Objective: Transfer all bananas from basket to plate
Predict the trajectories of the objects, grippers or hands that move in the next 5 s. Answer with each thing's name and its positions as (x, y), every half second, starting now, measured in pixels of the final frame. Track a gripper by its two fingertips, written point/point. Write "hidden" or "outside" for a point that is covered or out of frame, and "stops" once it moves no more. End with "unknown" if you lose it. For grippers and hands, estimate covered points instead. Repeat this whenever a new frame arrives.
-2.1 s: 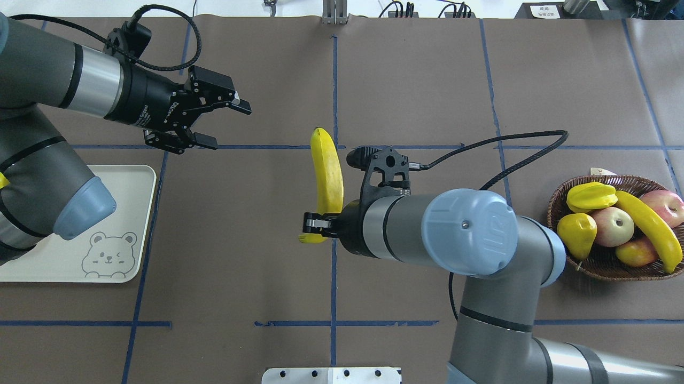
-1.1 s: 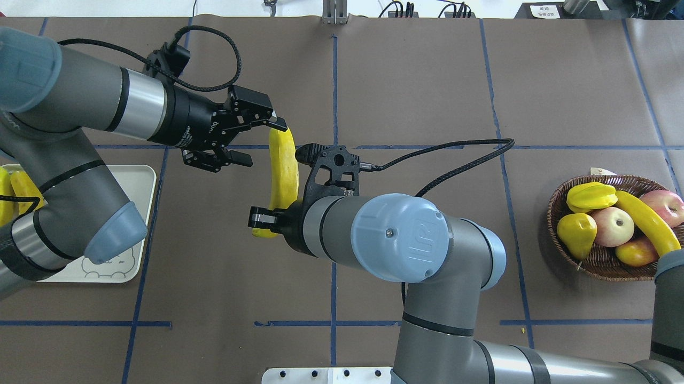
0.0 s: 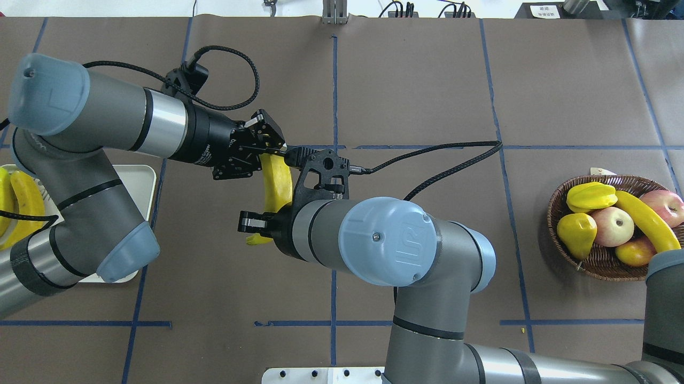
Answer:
yellow banana: (275, 194) (250, 190) (226, 185) (195, 183) (140, 193) (86, 203) (41, 210) (50, 206) stops
robot's left gripper: (282, 167)/(295, 155) (280, 165)/(291, 155) (255, 162)/(266, 152) (200, 154)/(210, 144) (122, 172)/(134, 164) (53, 187)/(66, 180) (41, 191)/(54, 184) (24, 183)/(50, 168) (10, 167)/(46, 142) (60, 184)/(98, 167) (91, 199)/(130, 185)
robot's right gripper: (252, 222)/(273, 225) (239, 221)/(289, 227) (278, 221)/(326, 228) (338, 208)/(383, 210) (397, 188)/(441, 185) (454, 183)/(497, 175) (463, 184)/(505, 175) (467, 182)/(509, 173) (508, 185)/(549, 173) (588, 207)/(629, 190) (628, 229)/(668, 215)

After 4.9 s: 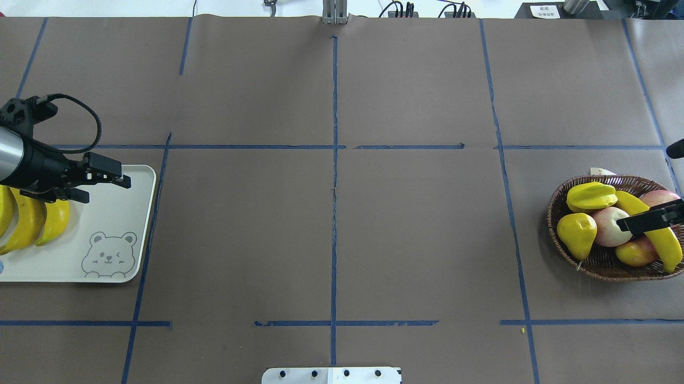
yellow banana: (653, 227) (653, 227) (653, 227) (653, 227) (653, 227) (652, 224) (648, 205) (639, 180) (558, 162) (483, 169) (380, 196)
robot's left gripper: (89, 198)/(128, 185) (93, 198)/(131, 185) (93, 199)/(131, 186) (93, 200)/(132, 187) (94, 200)/(132, 187) (94, 200)/(133, 187) (94, 200)/(132, 187) (102, 195)/(140, 182) (121, 187)/(159, 175) (160, 174)/(197, 162) (191, 172)/(228, 155)
robot's right gripper: (621, 225)/(661, 211) (644, 237)/(683, 218) (649, 243)/outside (646, 249)/(681, 229) (647, 249)/(670, 235) (650, 246)/(666, 237) (657, 227)/(674, 218) (639, 204)/(656, 194) (550, 180)/(566, 175) (460, 187)/(475, 185) (366, 217)/(381, 217)

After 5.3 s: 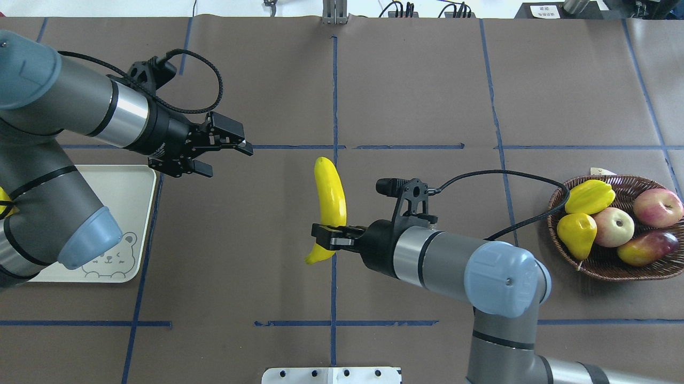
yellow banana: (329, 209) (300, 211) (293, 212) (294, 212) (293, 211) (281, 209) (248, 206) (190, 208) (122, 211) (93, 209) (84, 205)
robot's left gripper: (210, 172)/(247, 153) (248, 175)/(285, 153) (271, 199)/(309, 178) (293, 201)/(319, 185) (297, 196)/(312, 186) (289, 194)/(304, 185) (258, 188)/(271, 179) (196, 194)/(210, 185) (120, 200)/(134, 190) (70, 195)/(85, 184) (65, 190)/(77, 179)
robot's right gripper: (319, 228)/(336, 228) (278, 231)/(296, 232) (275, 231)/(293, 232) (275, 232)/(293, 233) (274, 232)/(293, 233) (280, 234)/(320, 237) (333, 217)/(372, 222) (403, 189)/(441, 193) (483, 177)/(522, 174) (571, 175)/(608, 164) (594, 178)/(630, 165)

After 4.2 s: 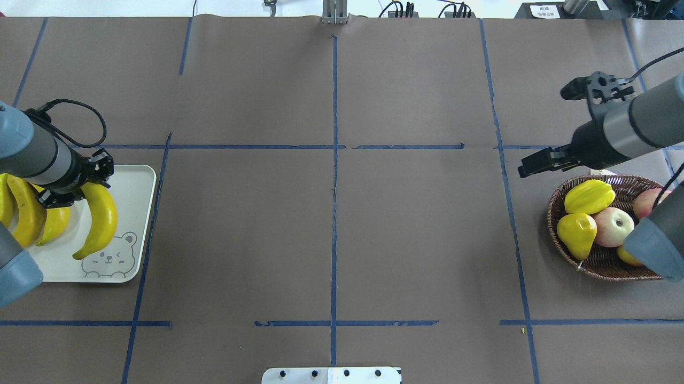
yellow banana: (98, 212) (90, 208) (82, 203) (73, 199) stops
robot's left gripper: (96, 197)/(111, 187) (67, 193)/(81, 182) (59, 186)/(72, 175) (10, 167)/(48, 146) outside/(2, 149) outside outside outside outside outside outside
robot's right gripper: (517, 174)/(555, 168) (586, 177)/(622, 164) (595, 178)/(631, 165) (609, 178)/(645, 163) (662, 179)/outside outside outside outside outside outside outside

